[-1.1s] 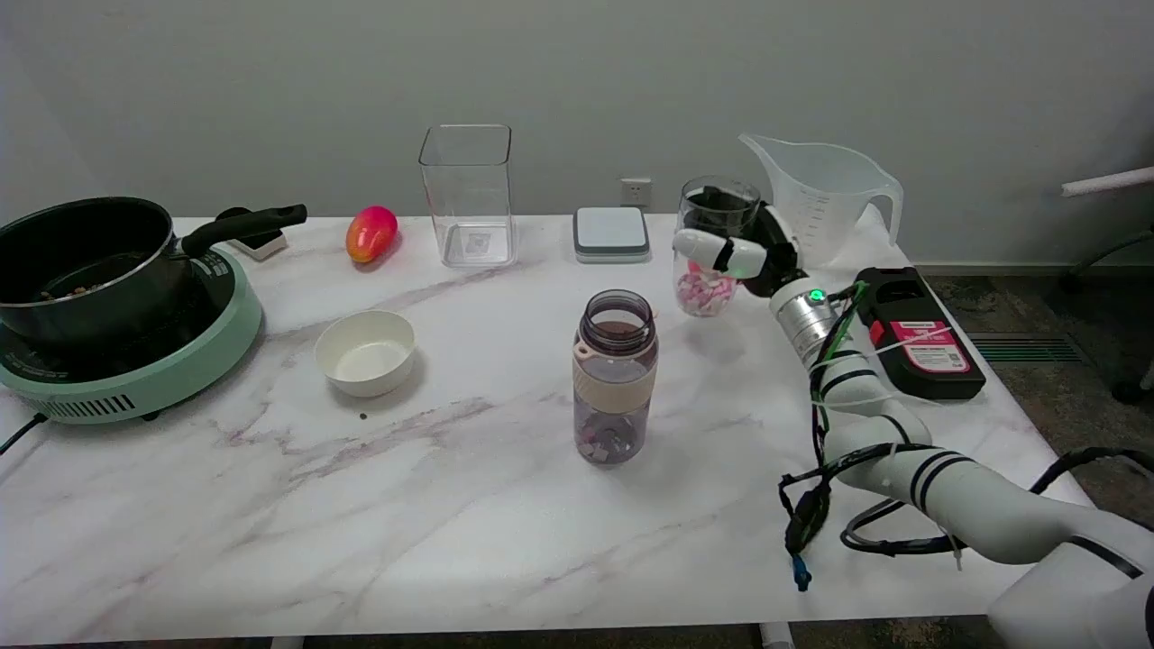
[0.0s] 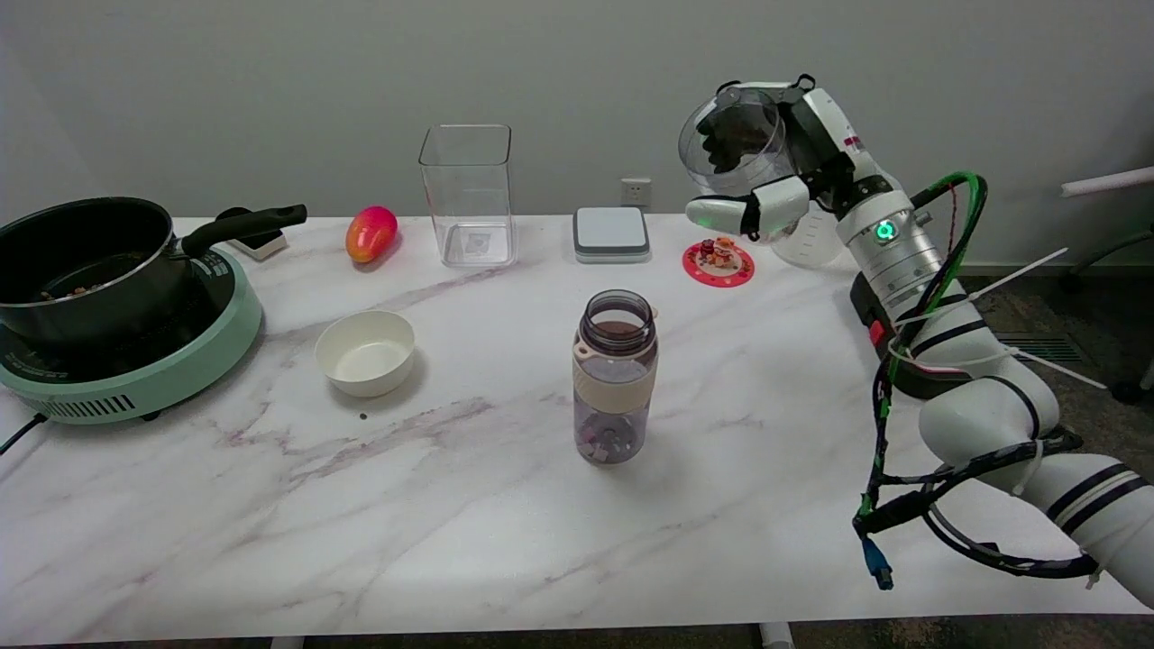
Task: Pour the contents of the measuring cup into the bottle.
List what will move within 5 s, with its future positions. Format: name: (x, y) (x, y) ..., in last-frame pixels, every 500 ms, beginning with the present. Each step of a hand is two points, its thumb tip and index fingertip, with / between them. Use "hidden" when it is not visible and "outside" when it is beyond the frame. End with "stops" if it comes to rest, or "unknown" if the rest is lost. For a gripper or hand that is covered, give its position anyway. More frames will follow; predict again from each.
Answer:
clear measuring cup: (747, 151) (739, 147) (725, 154) (703, 185) (699, 207) (698, 223) (699, 230) (693, 240) (685, 251) stops
small pink and white pieces: (774, 177) (778, 161) (771, 155) (751, 183) (745, 201) (740, 219) (732, 236) (717, 249) (701, 264) (695, 268) (691, 265)
five-fingered robot hand: (689, 211)/(703, 137) (684, 217)/(688, 113) (676, 229)/(669, 116) (664, 265)/(647, 145) (666, 291)/(644, 169) (670, 307)/(646, 185) (674, 315)/(647, 193) (674, 326)/(643, 204) (671, 336)/(636, 215) stops

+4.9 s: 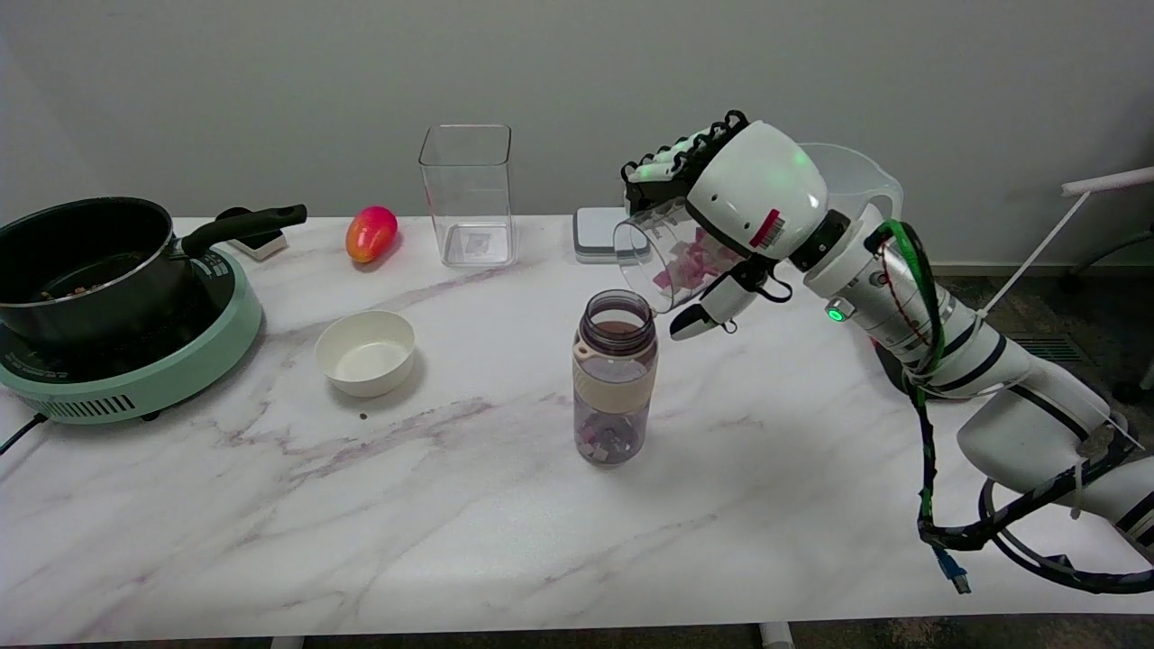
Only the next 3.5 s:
small pink and white pieces: (692, 265) (685, 267) (681, 265) (651, 334) (631, 381) (623, 402) (615, 424) (611, 433)
five-fingered robot hand: (671, 335)/(633, 213) (673, 328)/(633, 207) (673, 324)/(631, 203) stops

